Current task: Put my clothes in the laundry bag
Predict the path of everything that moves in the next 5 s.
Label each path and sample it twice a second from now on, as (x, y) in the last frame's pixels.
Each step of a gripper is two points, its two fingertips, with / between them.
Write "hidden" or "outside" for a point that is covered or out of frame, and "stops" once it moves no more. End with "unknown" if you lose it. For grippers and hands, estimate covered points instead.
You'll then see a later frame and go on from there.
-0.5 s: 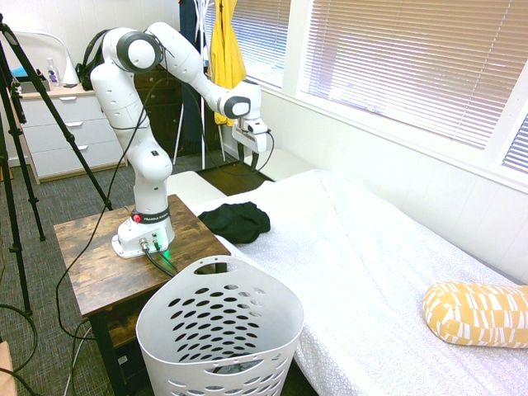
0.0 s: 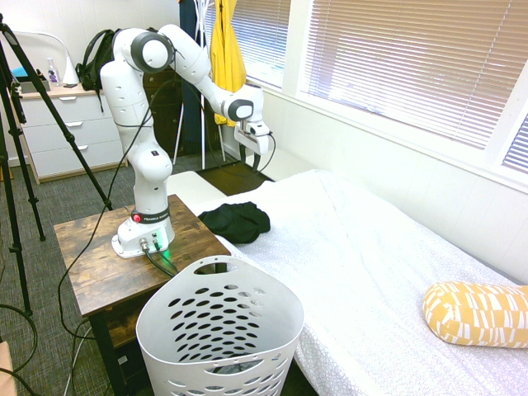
dark green garment: (236, 222) (236, 222) (236, 222) (236, 222) (236, 222) (236, 223) (237, 223) (237, 225) (237, 223) (238, 208) (251, 185)
gripper: (256, 170)/(246, 163) (250, 185)/(240, 179) (245, 196)/(235, 191) (245, 205)/(235, 203) (242, 209)/(231, 209) (239, 212)/(227, 213) (238, 216)/(228, 217) (236, 220)/(230, 220) (236, 216)/(235, 216) (249, 190)/(248, 190) (263, 160)/(262, 160)

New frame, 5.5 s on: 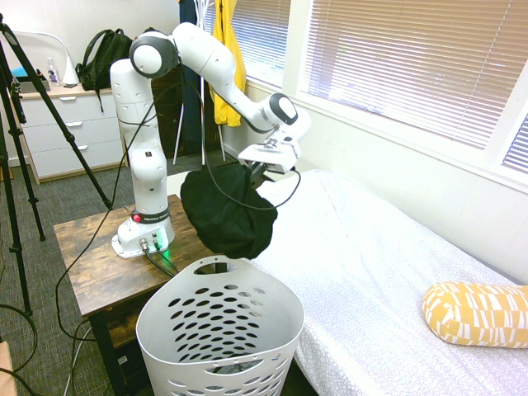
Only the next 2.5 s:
dark green garment: (229, 211) (214, 272) (217, 306) (219, 339) (224, 363) (224, 365)
gripper: (239, 189)/(238, 189) (221, 243)/(220, 243) (228, 284)/(228, 284) (234, 288)/(234, 286) (278, 238)/(274, 233) (281, 183)/(273, 179)

